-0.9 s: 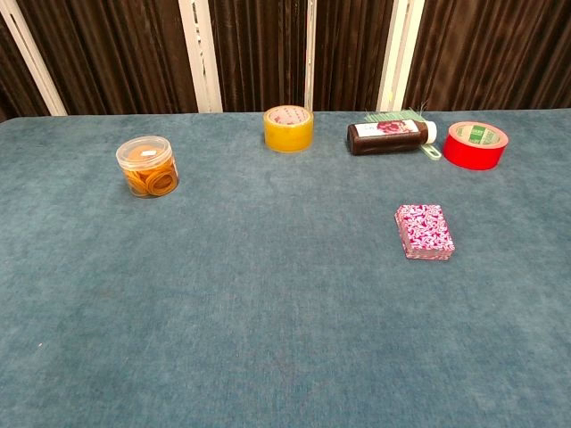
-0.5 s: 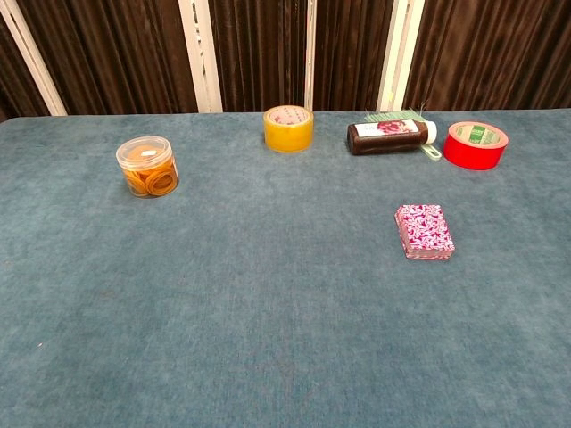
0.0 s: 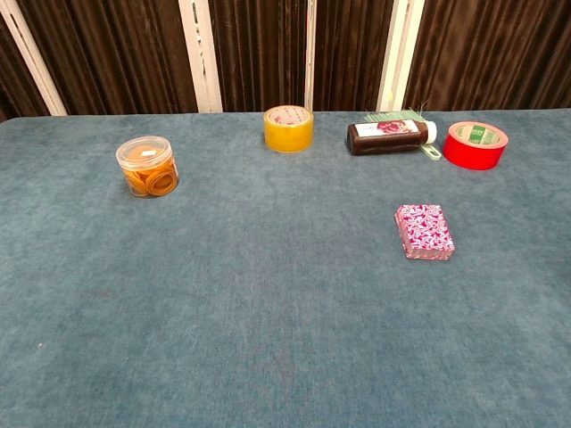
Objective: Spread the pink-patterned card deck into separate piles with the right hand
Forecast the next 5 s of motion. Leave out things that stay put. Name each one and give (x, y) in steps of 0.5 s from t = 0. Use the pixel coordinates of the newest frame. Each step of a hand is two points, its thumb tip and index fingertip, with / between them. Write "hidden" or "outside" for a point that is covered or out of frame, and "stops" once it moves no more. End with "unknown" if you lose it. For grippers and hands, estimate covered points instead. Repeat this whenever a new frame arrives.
pink-patterned card stack: (426, 228) (426, 228) (426, 228) (426, 228) (426, 228) (426, 228) (425, 230) (420, 227) (446, 209) (484, 219) (486, 229)
five-fingered robot hand: outside (535, 239)/(491, 144) (434, 246)/(401, 168) (426, 258)/(398, 189) (433, 256)/(407, 193) (433, 258)/(410, 196) (435, 257)/(417, 205) (431, 253)/(415, 205) (458, 236)/(440, 187) (494, 246)/(477, 198) (498, 255)/(479, 205)

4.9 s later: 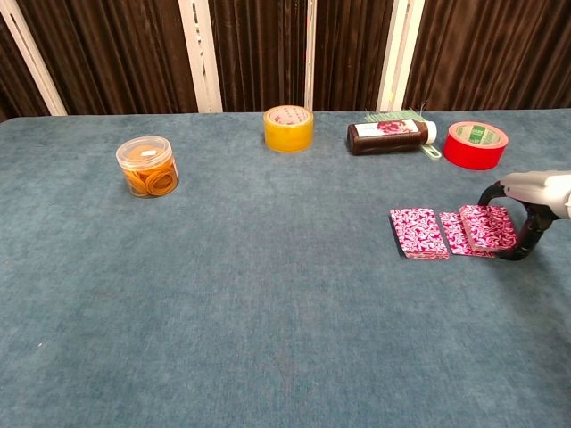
pink-patterned card stack: (418, 233) (418, 233) (418, 233) (418, 233) (418, 233) (418, 234) (425, 225) (453, 208) (531, 192) (547, 217) (538, 231)
five-fingered robot hand: (498, 254)/(481, 207) (497, 257)/(474, 197) (466, 256)/(441, 195) (439, 257)/(413, 195) (432, 260)/(410, 201) (429, 260)/(411, 210) (436, 251)/(419, 205) (466, 235)/(447, 187) (543, 218)/(524, 172) (561, 240)/(539, 193) (565, 245)/(542, 182)

